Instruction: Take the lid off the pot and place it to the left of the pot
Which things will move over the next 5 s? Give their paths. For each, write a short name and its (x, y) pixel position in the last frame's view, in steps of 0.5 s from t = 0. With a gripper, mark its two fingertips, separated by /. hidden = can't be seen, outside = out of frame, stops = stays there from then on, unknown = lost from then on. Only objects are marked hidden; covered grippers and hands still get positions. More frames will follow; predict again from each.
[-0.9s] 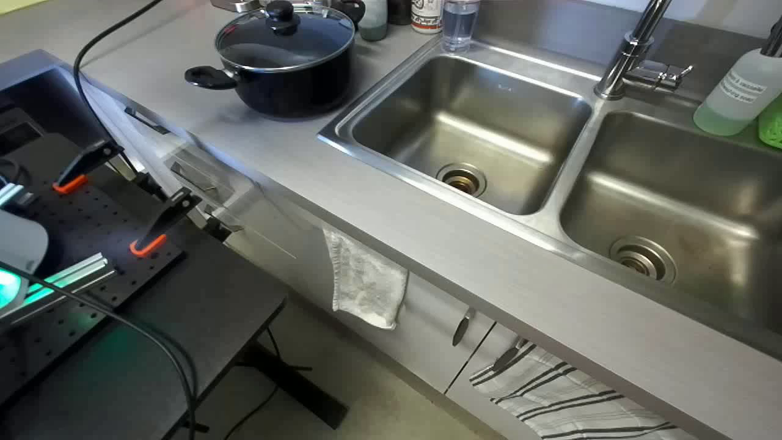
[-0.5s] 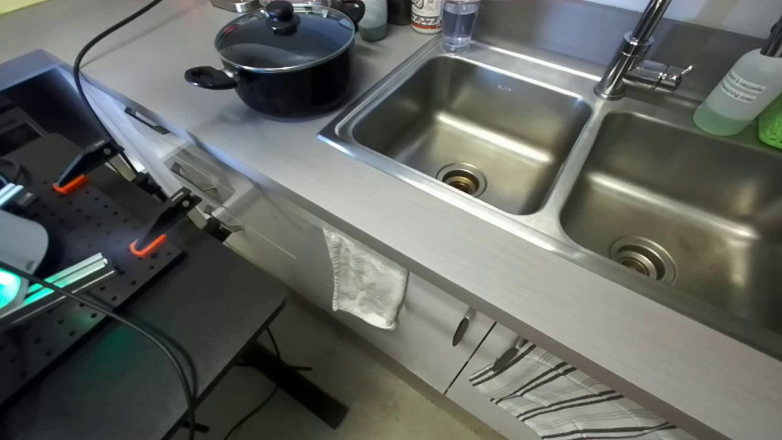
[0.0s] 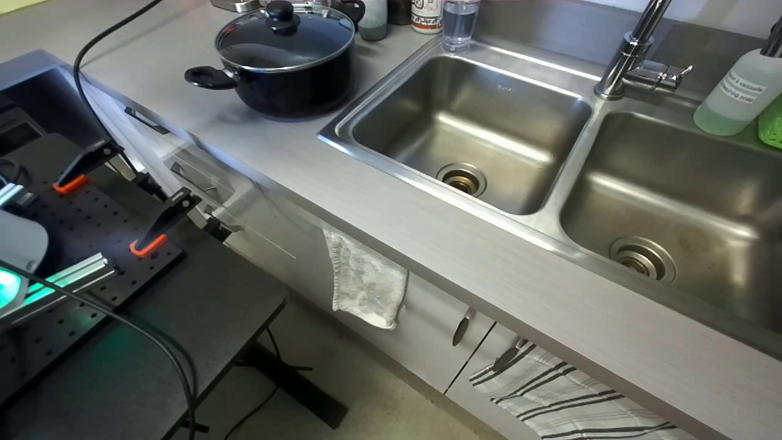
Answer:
robot gripper: outside outside outside outside outside outside outside (248, 6)/(304, 5) (251, 13)/(303, 13) (261, 17)/(296, 17) outside

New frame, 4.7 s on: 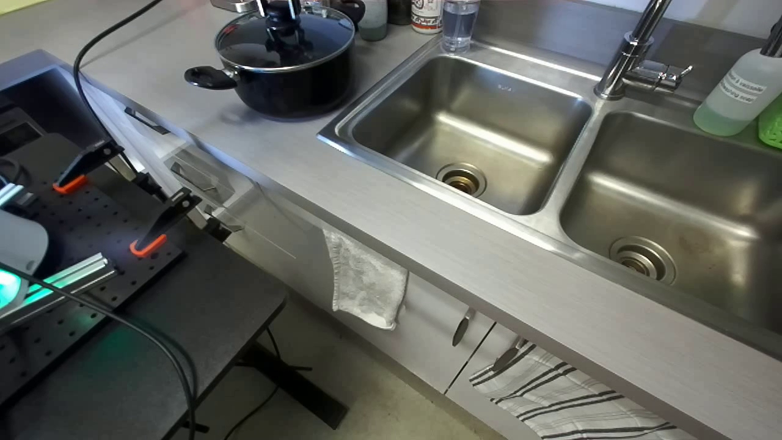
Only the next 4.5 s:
glass pot lid with black knob: (285, 37) (273, 23) (262, 10) (226, 3) (180, 0) (149, 12) (153, 36) (166, 66) (183, 78) (189, 78)
robot gripper: (265, 17)/(293, 17) outside outside outside outside (128, 4)/(159, 0) (136, 20)/(166, 15) (149, 51)/(180, 43) (167, 62)/(198, 54) (164, 58)/(201, 46)

